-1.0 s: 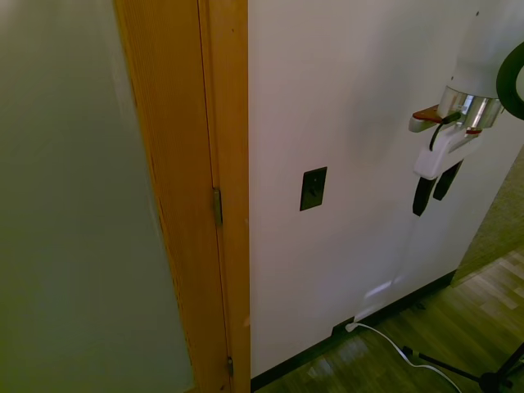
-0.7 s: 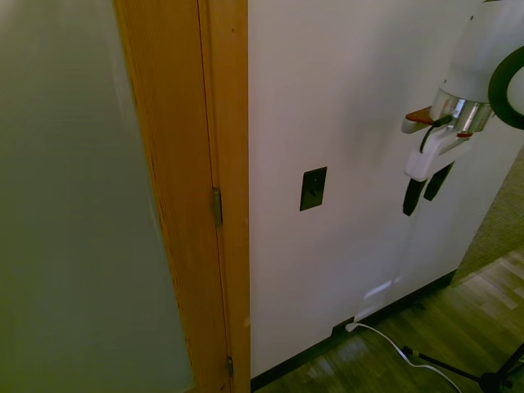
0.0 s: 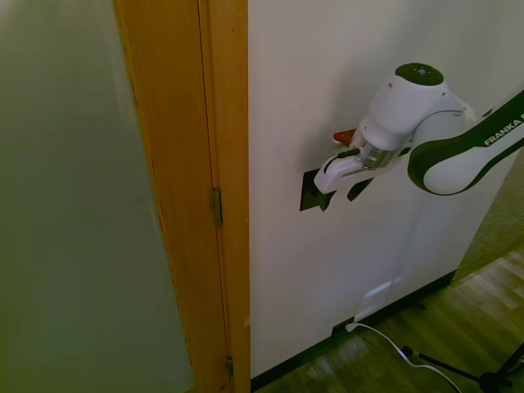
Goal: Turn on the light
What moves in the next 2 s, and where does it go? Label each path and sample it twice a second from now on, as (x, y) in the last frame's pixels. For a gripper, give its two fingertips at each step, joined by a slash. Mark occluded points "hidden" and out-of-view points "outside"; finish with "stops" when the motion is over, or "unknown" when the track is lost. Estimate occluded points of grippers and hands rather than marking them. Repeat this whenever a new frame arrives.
robot gripper: (323, 210)/(350, 201) (302, 205)/(329, 196) (304, 202)/(325, 196) (304, 200)/(322, 194) (304, 197)/(318, 192)

